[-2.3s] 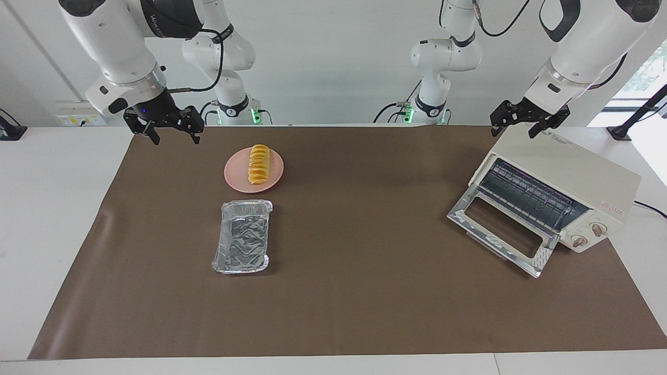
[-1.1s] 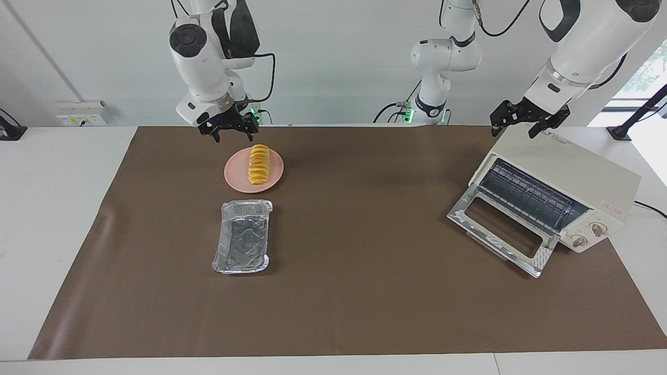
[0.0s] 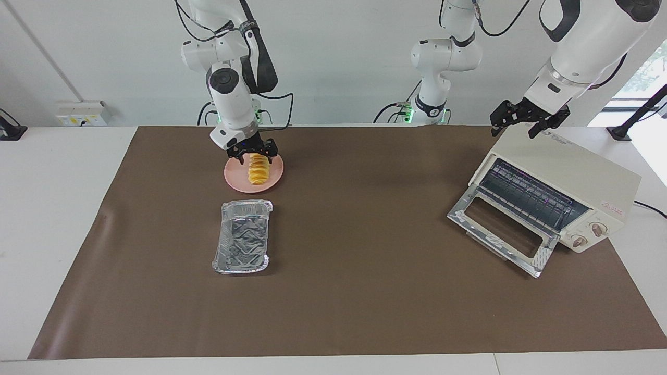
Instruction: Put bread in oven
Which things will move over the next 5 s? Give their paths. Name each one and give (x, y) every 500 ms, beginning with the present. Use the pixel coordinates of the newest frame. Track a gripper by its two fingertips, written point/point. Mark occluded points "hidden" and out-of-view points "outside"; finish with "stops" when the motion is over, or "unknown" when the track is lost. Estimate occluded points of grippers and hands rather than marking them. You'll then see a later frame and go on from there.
yellow ridged bread loaf: (258, 165) (258, 165) (258, 165) (244, 165) (233, 170) (235, 201) (237, 220) (243, 229) (247, 236) stops
robot's right gripper: (243, 163)/(269, 162) (247, 169)/(273, 169) (254, 171)/(267, 170) (254, 157)/(258, 157) (228, 173)/(232, 173) (232, 206)/(235, 206) (234, 228)/(237, 228) (243, 239)/(246, 239) (243, 240)/(250, 240) (211, 234)/(240, 232) (200, 233)/(230, 230)

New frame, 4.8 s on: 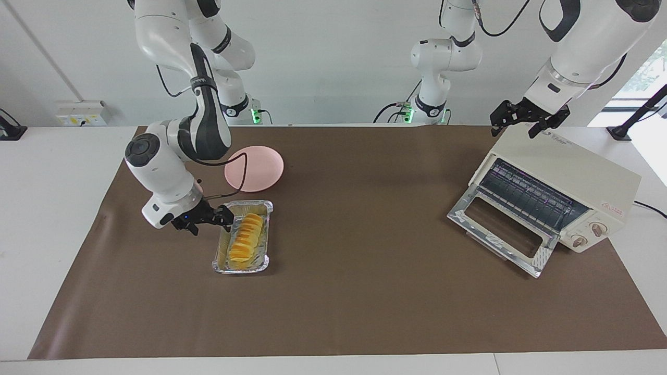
yellow ridged bread loaf: (245, 240) (245, 240) (245, 240) (254, 240) (300, 230) (353, 216) (367, 217) stops
aluminium foil tray: (243, 236) (243, 236) (243, 236) (253, 238) (300, 229) (356, 214) (371, 214) stops
robot's left gripper: (497, 134)/(532, 135) (497, 134)/(532, 135) (497, 134)/(532, 135) (497, 134)/(532, 135) (497, 134)/(532, 135) (497, 134)/(532, 135) (497, 134)/(532, 135) (497, 134)/(532, 135) (497, 134)/(531, 135) (458, 136)/(493, 138) (372, 174)/(405, 171)
robot's right gripper: (197, 233)/(227, 230) (203, 232)/(232, 230) (211, 233)/(226, 231) (221, 232)/(222, 232) (282, 220)/(283, 220) (338, 209)/(338, 209) (347, 208)/(349, 208) (315, 205)/(338, 205) (239, 190)/(272, 186) (194, 158)/(230, 156) (185, 152)/(220, 150)

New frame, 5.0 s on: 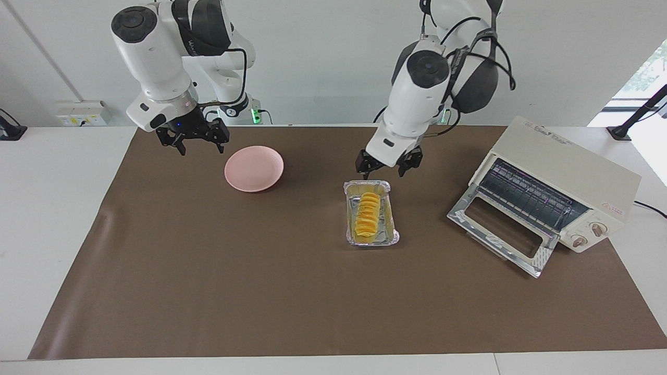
yellow ridged bread loaf: (367, 217) (367, 217) (367, 217) (367, 217) (367, 216) (369, 214) (405, 212) (476, 209) (497, 206) (515, 202) (523, 197)
aluminium foil tray: (371, 214) (371, 214) (371, 214) (371, 214) (371, 214) (375, 213) (410, 211) (476, 211) (500, 207) (518, 202) (525, 197)
robot's left gripper: (368, 177)/(400, 174) (332, 198)/(362, 195) (332, 206)/(359, 203) (333, 209)/(353, 207) (341, 211)/(351, 209) (348, 211)/(348, 211) (385, 213)/(386, 213) (454, 218)/(454, 218) (478, 219)/(479, 218) (501, 213)/(502, 213) (508, 207)/(508, 207)
robot's right gripper: (185, 152)/(220, 150) (173, 152)/(208, 152) stops

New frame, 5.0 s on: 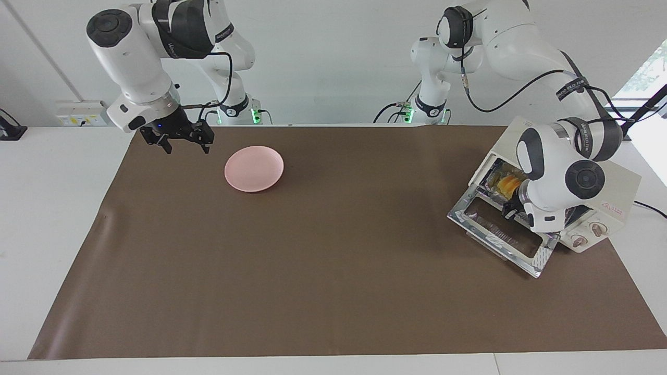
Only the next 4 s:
robot's left gripper: (509, 207)/(509, 206) (513, 204)/(513, 204) (514, 203)/(515, 202) (510, 212)/(529, 196) (509, 208)/(539, 195) (490, 183)/(523, 175) (492, 149)/(526, 145) (508, 118)/(541, 117) (497, 129)/(530, 129)

